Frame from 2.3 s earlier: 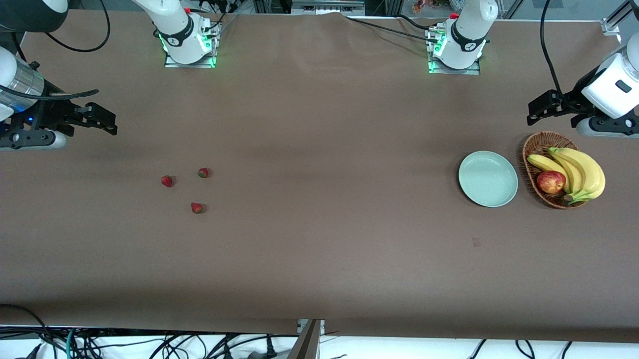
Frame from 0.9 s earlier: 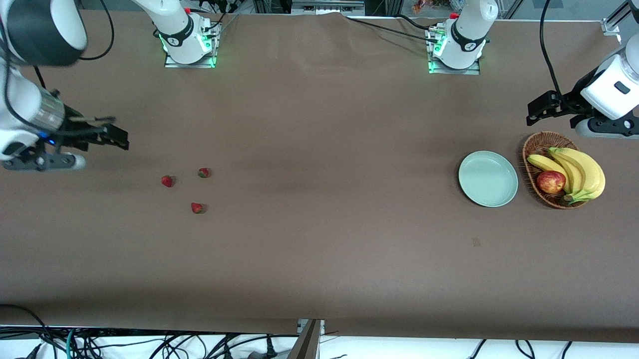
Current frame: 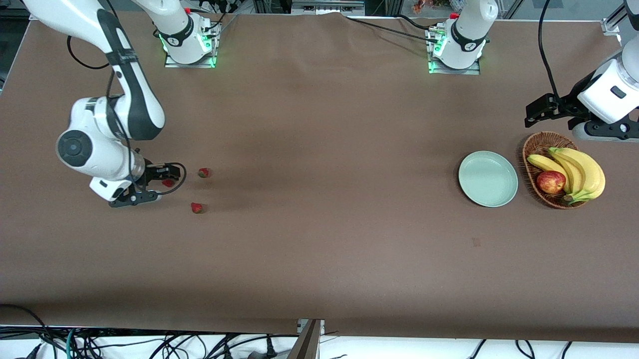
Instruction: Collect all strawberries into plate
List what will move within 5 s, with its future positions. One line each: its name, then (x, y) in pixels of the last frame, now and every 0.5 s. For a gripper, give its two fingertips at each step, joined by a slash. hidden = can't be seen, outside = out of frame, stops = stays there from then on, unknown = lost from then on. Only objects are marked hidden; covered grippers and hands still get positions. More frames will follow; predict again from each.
red strawberry: (168, 182) (168, 182) (168, 182) hidden hidden hidden (321, 154) (353, 152) (371, 155) stops
robot's left gripper: (527, 123)/(566, 125) (526, 124)/(566, 126) (526, 124)/(565, 126) (526, 124)/(565, 126) (525, 124)/(565, 126) (525, 124)/(565, 126) (523, 125)/(562, 127) (514, 134)/(551, 136) (498, 147)/(532, 148) (483, 150)/(515, 152) (423, 150)/(452, 151)
robot's right gripper: (146, 183)/(174, 178) (152, 187)/(178, 181) (151, 187)/(172, 182) (158, 186)/(169, 183) (166, 182)/(175, 180) (200, 174)/(210, 174) (282, 157)/(292, 159) (354, 153)/(362, 157) (367, 155)/(376, 160) (338, 164)/(357, 174) (273, 166)/(296, 171)

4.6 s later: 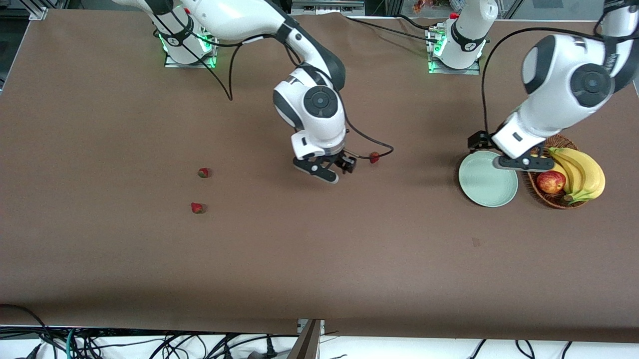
dark red strawberry: (204, 173) (204, 173) hidden (204, 173) (204, 173) (204, 173) (214, 173) hidden hidden (364, 161) (368, 161)
robot's left gripper: (471, 151)/(502, 153) (402, 151)/(430, 151) (375, 160)/(401, 159) (367, 162)/(392, 161) (365, 159)/(387, 157) (371, 161)/(380, 161) (391, 171)/(400, 170) (441, 176)/(451, 175) (509, 174)/(520, 174) (503, 177)/(512, 178) (499, 177)/(518, 180)
robot's right gripper: (323, 162)/(343, 172) (246, 174)/(270, 177) (200, 182)/(223, 182) (192, 176)/(213, 176) (194, 172)/(210, 172) (199, 173)/(208, 173) (212, 171)/(220, 171) (241, 168)/(250, 169) (307, 157)/(315, 160) (362, 161)/(369, 165) (363, 159)/(372, 165)

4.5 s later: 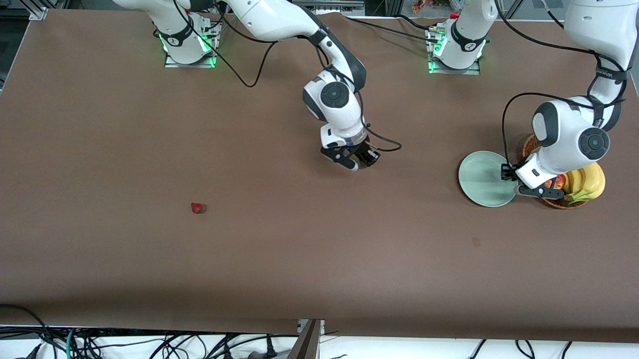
red strawberry: (198, 207) (198, 207) (198, 207) (198, 207) (198, 207) (198, 207) (198, 207) (200, 206) (202, 206) (205, 206) (237, 196)
robot's left gripper: (503, 177)/(512, 178) (499, 177)/(518, 180) (486, 172)/(515, 176) (424, 164)/(452, 163) (383, 162)/(408, 153) (367, 165)/(390, 156) (364, 170)/(383, 162) (368, 167)/(377, 163) (381, 176)/(388, 172) (408, 189)/(416, 185) (474, 192)/(483, 191)
robot's right gripper: (361, 161)/(368, 165) (363, 159)/(373, 165) (322, 166)/(339, 174) (255, 181)/(275, 182) (187, 204)/(208, 199) (175, 214)/(193, 208) (184, 210)/(201, 204) (186, 206)/(203, 201) (194, 205)/(209, 202) (199, 204)/(206, 203) (228, 193)/(236, 194)

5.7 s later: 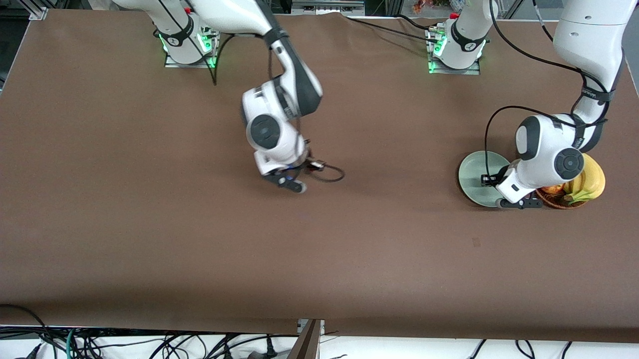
red strawberry: (310, 170) (344, 161) (360, 158) (362, 158) (362, 158) hidden hidden hidden (385, 179) hidden hidden
robot's left gripper: (483, 183)/(492, 183) (481, 180)/(507, 181) (484, 178)/(513, 179) (433, 170)/(462, 169) (373, 162)/(400, 158) (353, 166)/(377, 160) (355, 165)/(370, 160) (361, 164)/(368, 161) (393, 181)/(401, 177) (449, 190)/(457, 188) (480, 189)/(488, 188)
robot's right gripper: (305, 165)/(313, 168) (348, 157)/(355, 161) (335, 157)/(353, 168) (287, 164)/(311, 179) (232, 155)/(261, 168) (183, 143)/(216, 151) (142, 131)/(177, 136) (100, 118)/(136, 116) (95, 118)/(131, 116) (83, 120)/(121, 118) (83, 123)/(122, 122)

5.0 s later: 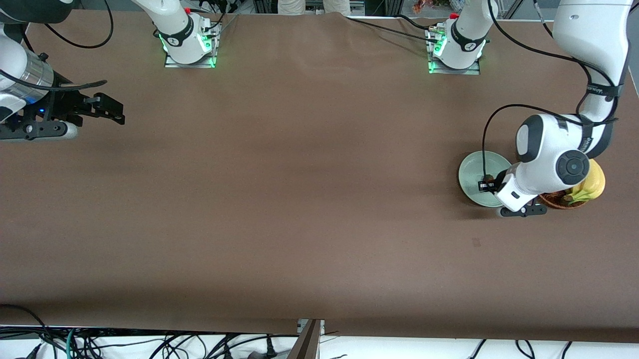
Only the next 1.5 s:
robot's left gripper: (481, 189)/(490, 189) (469, 182)/(482, 182) (490, 180)/(521, 181) (508, 157)/(544, 159)

